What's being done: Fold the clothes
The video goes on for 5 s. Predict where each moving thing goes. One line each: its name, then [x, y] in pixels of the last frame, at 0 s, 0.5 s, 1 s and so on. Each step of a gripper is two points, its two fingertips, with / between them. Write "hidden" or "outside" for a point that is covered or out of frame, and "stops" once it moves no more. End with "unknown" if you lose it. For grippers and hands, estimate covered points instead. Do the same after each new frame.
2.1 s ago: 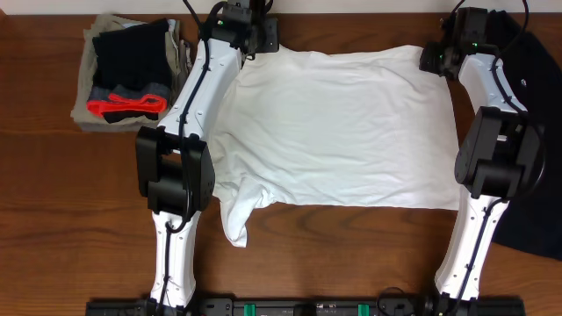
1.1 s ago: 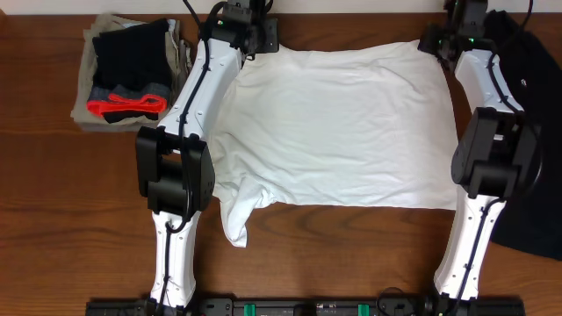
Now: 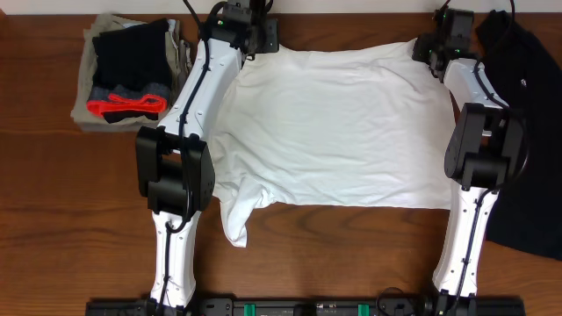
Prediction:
white t-shirt: [332, 130] [332, 129] [330, 129] [329, 136] [328, 146] [326, 152] [327, 156] [339, 148] [348, 142] [343, 146] [339, 149]
robot's left gripper: [265, 34]/[265, 34] [262, 34]/[263, 34] [250, 46]/[251, 46] [231, 63]/[232, 63] [222, 95]/[223, 95] [219, 117]/[220, 117] [220, 114]/[221, 115] [218, 113]/[219, 113] [228, 99]/[229, 99] [229, 102]/[230, 102] [228, 104]/[229, 104]
robot's right gripper: [421, 43]/[430, 45] [424, 46]/[424, 46] [442, 47]/[442, 47] [458, 64]/[458, 64] [456, 77]/[456, 77] [442, 115]/[442, 115] [446, 118]/[446, 118] [457, 59]/[457, 59] [469, 36]/[469, 36] [451, 96]/[451, 96] [461, 128]/[461, 128]

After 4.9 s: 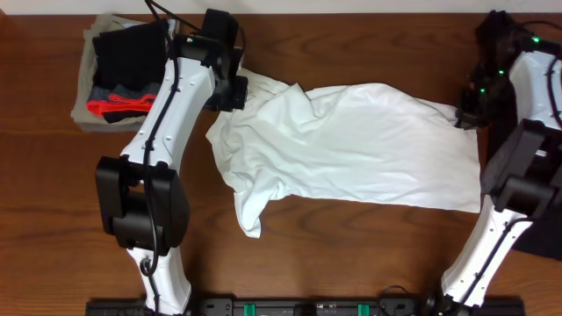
white t-shirt: [339, 149] [339, 149] [339, 149] [339, 149] [339, 147] [336, 138] [340, 139] [337, 146] [334, 152] stops
robot's left gripper: [229, 104]/[229, 104] [248, 99]/[259, 102] [264, 98]/[278, 106] [270, 103]/[283, 111] [271, 112]/[272, 113] [233, 36]/[234, 36] [216, 47]/[217, 48] [215, 89]/[216, 89] [221, 112]/[222, 112] [237, 126]/[238, 126] [235, 131]/[246, 133]
robot's right gripper: [458, 128]/[458, 128] [454, 123]/[454, 123] [450, 120]/[450, 120] [450, 120]/[450, 120] [449, 115]/[449, 115] [460, 73]/[460, 73] [475, 44]/[475, 44] [466, 83]/[466, 83] [456, 111]/[456, 111] [451, 122]/[451, 122] [452, 122]/[457, 124]

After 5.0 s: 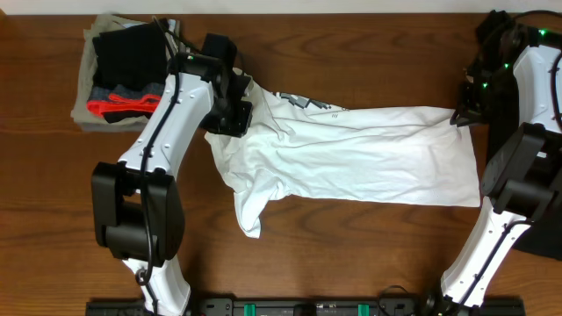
white t-shirt: [334, 153] [334, 153] [334, 153] [335, 151] [335, 151] [344, 146] stops
robot's left gripper: [235, 131]/[246, 133] [230, 126]/[251, 130] [231, 124]/[251, 128] [231, 124]/[251, 128] [231, 124]/[251, 128] [231, 124]/[251, 128] [230, 124]/[251, 129] [222, 128]/[247, 131] [238, 164]/[263, 171] [260, 203]/[282, 216] [265, 218]/[285, 229]
robot's right gripper: [452, 122]/[457, 124] [459, 114]/[464, 115] [449, 137]/[451, 138] [451, 130]/[455, 132] [453, 125]/[453, 125] [465, 80]/[465, 80] [456, 71]/[481, 81] [472, 68]/[505, 82] [473, 115]/[506, 128] [452, 128]/[484, 138] [434, 134]/[465, 142]

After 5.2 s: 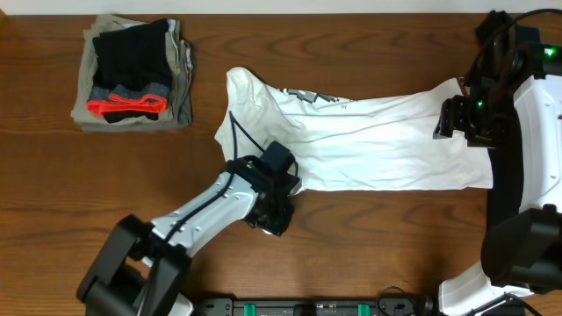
white t-shirt: [347, 143] [347, 143] [347, 142] [341, 142] [336, 143] [333, 142] [334, 141] [334, 143] [329, 149] stops
robot's left gripper: [274, 222]/[288, 229] [272, 227]/[275, 228] [244, 210]/[245, 210] [212, 183]/[212, 182] [211, 171]/[212, 171] [211, 168]/[212, 167] [211, 167]/[212, 167] [210, 171]/[211, 171] [200, 173]/[201, 172] [207, 141]/[208, 140] [210, 136]/[218, 135]
robot's right gripper: [434, 135]/[465, 142] [434, 135]/[465, 142] [434, 136]/[463, 144] [426, 175]/[453, 183] [426, 199]/[450, 211] [430, 211]/[446, 221] [441, 198]/[448, 204] [449, 206]/[449, 206] [468, 205]/[468, 205] [468, 168]/[468, 168] [452, 153]/[463, 163]

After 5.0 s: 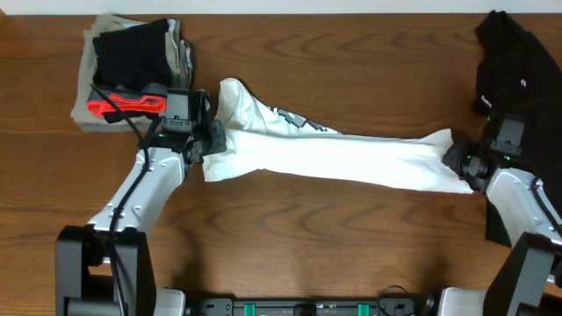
white t-shirt: [327, 150] [327, 150] [327, 150] [327, 150] [329, 149] [331, 149] [327, 148] [303, 145] [298, 145] stops
robot's left gripper: [207, 137]/[221, 134] [194, 144]/[232, 138] [180, 137]/[222, 133] stops
robot's right gripper: [449, 152]/[465, 165] [447, 150]/[474, 168] [442, 160]/[470, 169] [437, 160]/[467, 168] [453, 159]/[453, 159] [466, 150]/[466, 150] [426, 132]/[426, 132] [364, 120]/[365, 120] [338, 125]/[341, 125] [306, 133]/[324, 130] [319, 145]/[319, 145]

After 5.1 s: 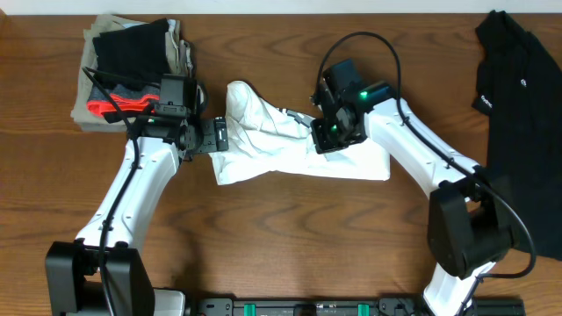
white t-shirt: [297, 145] [297, 145] [297, 145] [297, 145] [306, 141] [317, 137] [321, 137] [319, 137] [309, 137] [299, 138] [293, 138]
robot's left gripper: [180, 139]/[222, 136] [180, 139]/[222, 136] [180, 139]/[222, 136] [180, 139]/[222, 136] [180, 139]/[222, 136] [191, 137]/[231, 134] [222, 128]/[256, 129] [239, 129]/[268, 135] [263, 137]/[288, 148] [258, 138]/[259, 138] [237, 147]/[238, 147]
robot's right gripper: [317, 145]/[317, 145] [306, 162]/[306, 162] [310, 145]/[310, 145] [341, 158]/[341, 158] [353, 151]/[353, 151] [372, 147]/[376, 147] [369, 119]/[401, 117] [371, 124]/[403, 122] [371, 124]/[403, 122] [373, 125]/[405, 123] [378, 120]/[378, 120]

